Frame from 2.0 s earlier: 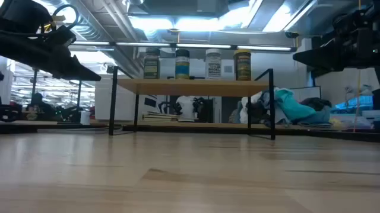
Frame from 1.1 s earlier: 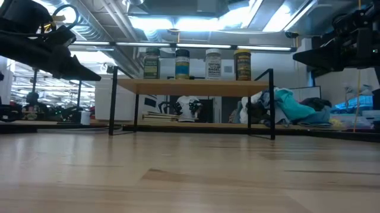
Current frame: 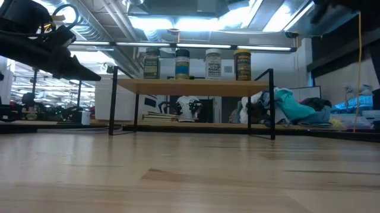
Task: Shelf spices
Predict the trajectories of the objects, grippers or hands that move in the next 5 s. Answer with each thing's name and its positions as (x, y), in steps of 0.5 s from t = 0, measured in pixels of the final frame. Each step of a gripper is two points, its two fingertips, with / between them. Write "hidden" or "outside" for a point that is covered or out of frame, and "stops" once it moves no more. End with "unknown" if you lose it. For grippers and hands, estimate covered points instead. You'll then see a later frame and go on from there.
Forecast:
brown spice canister with yellow lid: (243, 65) (243, 65) (243, 65) (243, 65) (243, 65) (243, 65) (243, 65) (243, 65) (243, 65) (237, 49) (225, 9)
robot's left gripper: (101, 81)/(101, 81) (107, 63)/(107, 63) outside outside outside outside (145, 16)/(142, 16) (147, 18)/(145, 19) (143, 26)/(141, 25) (141, 29)/(139, 25) (139, 32)/(136, 26)
robot's right gripper: outside outside outside outside (231, 9)/(233, 17) (230, 32)/(233, 37) (236, 41)/(239, 49) (239, 56)/(242, 63) (240, 60)/(242, 64) (238, 51)/(240, 55) outside

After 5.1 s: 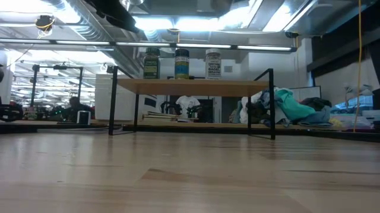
brown spice canister with yellow lid: (222, 1) hidden hidden hidden (196, 50) (187, 91) (183, 104) (181, 109) stops
robot's right gripper: outside outside outside outside (207, 74)/(199, 79) (186, 92)/(185, 95) (182, 89)/(183, 94) (177, 41)/(178, 45) (201, 18)/(202, 16) (210, 36)/(211, 40) (213, 51)/(214, 57)

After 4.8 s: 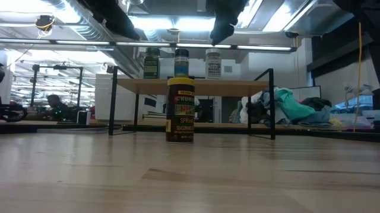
white bagel seasoning jar: (213, 64) (214, 65) (211, 55) (207, 31) (210, 20) (214, 70) (213, 103) (211, 112) stops
robot's left gripper: (139, 39)/(134, 30) (139, 39)/(134, 30) (141, 37)/(135, 29) (141, 37)/(135, 29) (138, 44)/(132, 37) (140, 42)/(135, 34) (140, 43)/(135, 34) (140, 42)/(135, 34) (145, 35)/(141, 25) (147, 22)/(150, 24) (156, 52)/(160, 55)
robot's right gripper: (211, 38)/(212, 45) (213, 60)/(214, 65) (212, 61)/(212, 64) (206, 37)/(204, 42) outside/(210, 9) (217, 77)/(215, 82) (210, 102)/(211, 103) (207, 98)/(210, 99) (201, 40)/(203, 48) outside outside

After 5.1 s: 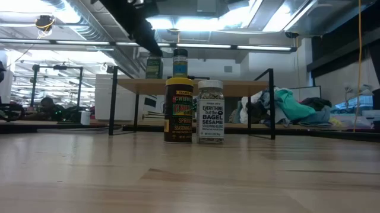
green spice jar: (154, 64) (162, 73) (163, 73) (163, 73) (165, 73) (138, 58) (110, 42) (83, 27) hidden hidden hidden
robot's left gripper: (157, 53)/(161, 57) (157, 56)/(160, 58) (160, 55)/(154, 63) (160, 76)/(152, 85) (156, 81)/(152, 86) (155, 79)/(151, 83) (133, 50)/(126, 52) (71, 33)/(55, 20) outside outside outside

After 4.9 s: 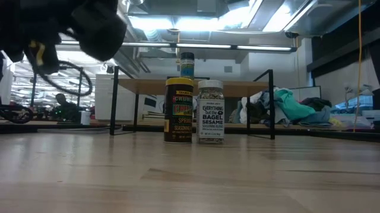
robot's left gripper: outside outside outside outside (95, 34)/(91, 29) (73, 6)/(73, 6) outside outside outside outside outside

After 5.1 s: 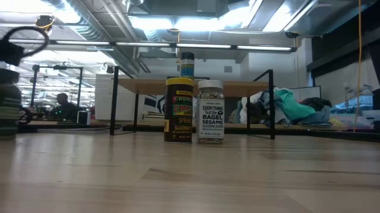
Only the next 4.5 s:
green spice jar: (3, 104) (37, 107) (84, 109) (117, 111) (126, 111) (136, 111) (142, 111) stops
robot's left gripper: outside (17, 123)/(17, 123) (73, 124)/(73, 124) (91, 120)/(91, 120) (118, 116)/(118, 116) (135, 110)/(135, 110) (142, 105)/(142, 105) (153, 30)/(154, 29) (151, 22)/(160, 20) (139, 12)/(147, 7)
robot's right gripper: outside outside outside outside outside outside outside outside outside outside/(186, 0)

